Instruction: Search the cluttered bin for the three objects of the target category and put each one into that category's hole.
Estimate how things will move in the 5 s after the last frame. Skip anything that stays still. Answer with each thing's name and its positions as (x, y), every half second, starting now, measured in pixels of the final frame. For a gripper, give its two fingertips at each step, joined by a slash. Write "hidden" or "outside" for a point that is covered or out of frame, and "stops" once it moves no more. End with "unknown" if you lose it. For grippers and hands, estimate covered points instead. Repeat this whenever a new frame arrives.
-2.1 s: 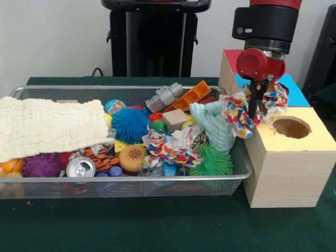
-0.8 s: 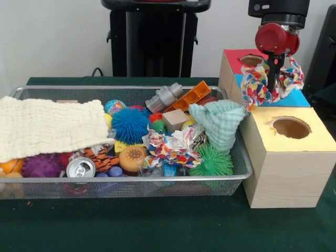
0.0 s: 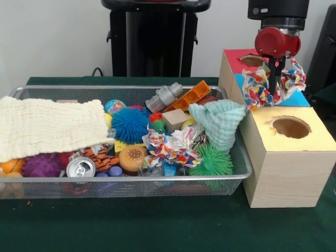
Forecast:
crumpled colorful wrapping paper: (272, 85) (277, 88) (280, 87) (283, 83) (294, 82) (305, 85) (313, 89) (308, 92) (304, 103) (303, 110) (297, 113)
gripper: (274, 93)/(274, 93) (278, 97)/(278, 97) (282, 97)/(282, 97) (284, 94)/(284, 94) (294, 92)/(294, 92) (309, 93)/(309, 93) (319, 97)/(319, 97) (314, 99)/(314, 99) (310, 111)/(310, 111) (307, 120)/(307, 120) (297, 128)/(297, 128)

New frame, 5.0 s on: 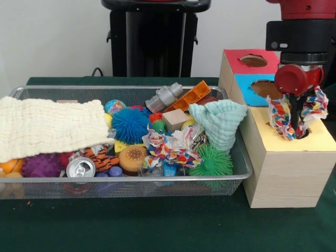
crumpled colorful wrapping paper: (297, 113) (295, 119) (295, 128) (294, 129) (293, 129) (294, 123) (295, 115) (288, 106) (282, 103) (284, 103) (293, 102)
gripper: (298, 128)/(298, 128) (291, 135)/(291, 135) (285, 152)/(285, 152) (286, 157)/(286, 157) (285, 156)/(285, 156) (283, 144)/(283, 144) (289, 123)/(289, 123) (288, 108)/(288, 108) (283, 106)/(283, 106) (281, 108)/(281, 108) (294, 108)/(294, 108)

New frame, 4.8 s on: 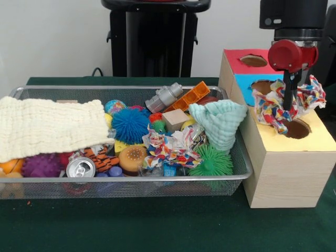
crumpled colorful wrapping paper: (288, 103) (301, 101) (301, 102) (289, 103) (292, 104) (297, 107) (299, 116) (295, 124) (295, 130) (295, 130) (297, 127)
gripper: (288, 109)/(288, 109) (305, 106)/(305, 106) (303, 109)/(303, 109) (292, 111)/(292, 111) (293, 107)/(293, 107) (298, 112)/(298, 112) (300, 124)/(300, 124) (293, 144)/(293, 144) (290, 159)/(290, 159) (291, 158)/(290, 158) (292, 150)/(288, 153)

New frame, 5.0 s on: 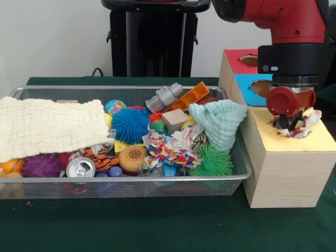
crumpled colorful wrapping paper: (297, 127) (295, 128) (296, 133) (297, 136) stops
gripper: (292, 149)/(288, 152) (293, 120)/(288, 123) (298, 95)/(289, 97) (298, 90)/(289, 91) (289, 97)/(281, 98) (258, 110)/(246, 111) (240, 121)/(225, 123) (222, 134)/(207, 137) (206, 144)/(191, 148) (183, 146)/(166, 149) (177, 146)/(161, 150)

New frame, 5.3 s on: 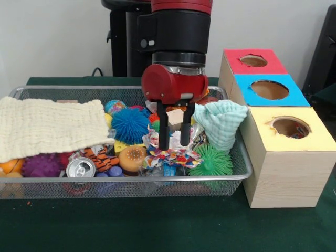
crumpled polka-dot wrapping paper: (171, 148) (171, 148) (171, 149) (167, 147) (162, 144) (156, 132) (157, 118) (163, 112) (164, 111) (162, 111) (171, 101)
gripper: (182, 146)/(167, 149) (186, 147)/(174, 152) (186, 152)/(174, 158) (175, 154)/(165, 160) (163, 152)/(152, 158) (149, 143)/(138, 148) (149, 124)/(138, 130) (157, 115)/(145, 122) (159, 114)/(146, 121) (154, 116)/(154, 116) (164, 105)/(164, 105)

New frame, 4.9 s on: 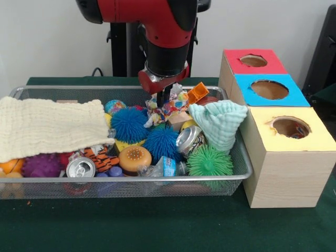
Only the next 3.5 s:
crumpled polka-dot wrapping paper: (166, 106) (189, 83) (207, 62) (227, 56) (255, 49) (278, 46) (288, 48) (301, 56)
gripper: (162, 108)/(162, 108) (181, 76)/(181, 76) (200, 54)/(200, 54) (223, 44)/(223, 44) (249, 38)/(249, 38) (278, 32)/(278, 32) (283, 34)/(283, 34) (294, 44)/(294, 44)

